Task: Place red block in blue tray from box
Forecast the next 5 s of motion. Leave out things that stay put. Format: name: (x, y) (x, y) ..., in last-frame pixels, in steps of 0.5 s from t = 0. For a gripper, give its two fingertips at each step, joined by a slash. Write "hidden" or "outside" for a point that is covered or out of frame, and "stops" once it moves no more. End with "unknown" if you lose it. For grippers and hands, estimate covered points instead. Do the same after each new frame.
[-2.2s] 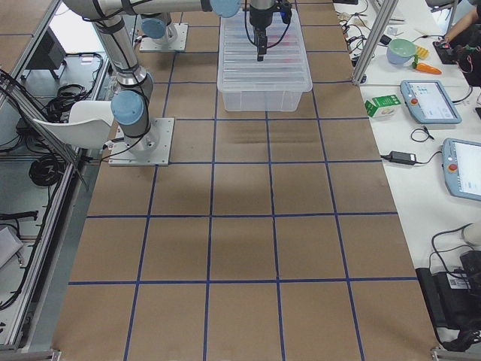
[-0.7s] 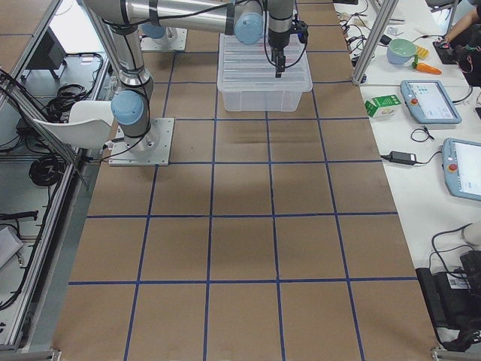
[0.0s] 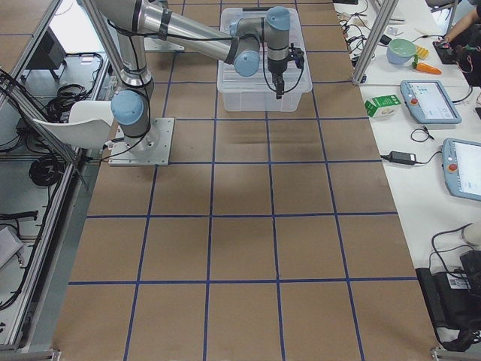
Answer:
clear plastic box lid: (264, 48) (264, 50) (264, 53) (264, 60) (264, 68) (264, 74) (263, 79) stops
robot's left gripper: outside outside outside outside outside outside outside (257, 5)/(255, 12) (258, 19)/(255, 26) (261, 27)/(257, 33) (263, 35)/(258, 41)
robot's right gripper: (275, 84)/(279, 98) (277, 86)/(281, 101) (278, 92)/(282, 107) (279, 101)/(286, 117) (279, 111)/(286, 127) (278, 121)/(285, 137) (277, 127)/(284, 144) (276, 122)/(283, 139) (267, 98)/(274, 115) (257, 75)/(261, 92) (265, 56)/(266, 71)

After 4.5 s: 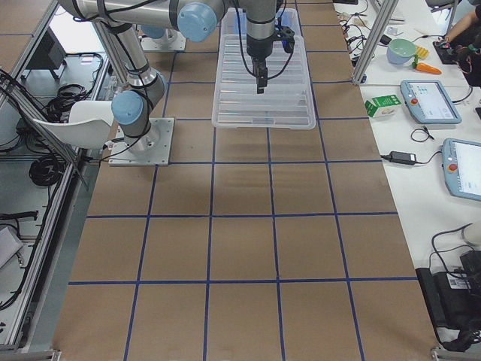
robot's left gripper: (260, 27)/(256, 33) (262, 34)/(258, 40) (264, 39)/(259, 45) (265, 42)/(260, 48) (265, 44)/(261, 50) (265, 45)/(263, 48) (267, 36)/(265, 40) (268, 16)/(268, 19) outside outside (266, 10)/(267, 13)
robot's right gripper: (257, 76)/(261, 94) (264, 57)/(265, 73) (273, 47)/(274, 62) (275, 44)/(276, 58) (275, 44)/(276, 58) (275, 44)/(276, 59) (275, 44)/(276, 59) (275, 46)/(277, 60) (272, 57)/(275, 73) (267, 74)/(271, 92) (265, 95)/(269, 115)

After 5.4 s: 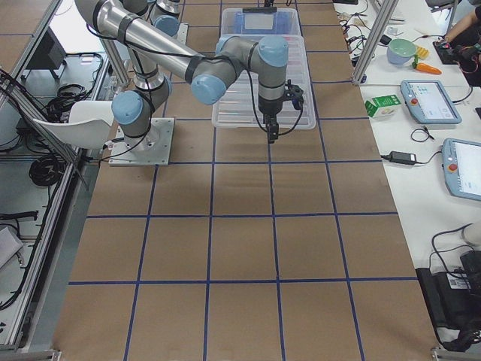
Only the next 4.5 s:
clear plastic box lid: (263, 79) (263, 79) (263, 76) (264, 65) (264, 53) (264, 50) stops
robot's left gripper: (265, 18)/(266, 21) (266, 19)/(267, 24) (267, 8)/(268, 15) outside outside outside outside stops
robot's right gripper: (267, 124)/(271, 143) (263, 133)/(267, 151) (264, 128)/(266, 147) (267, 113)/(268, 130) (270, 98)/(271, 113) (270, 90)/(272, 105) (274, 86)/(276, 101) (268, 67)/(270, 82) (258, 51)/(260, 66) (255, 46)/(258, 61)

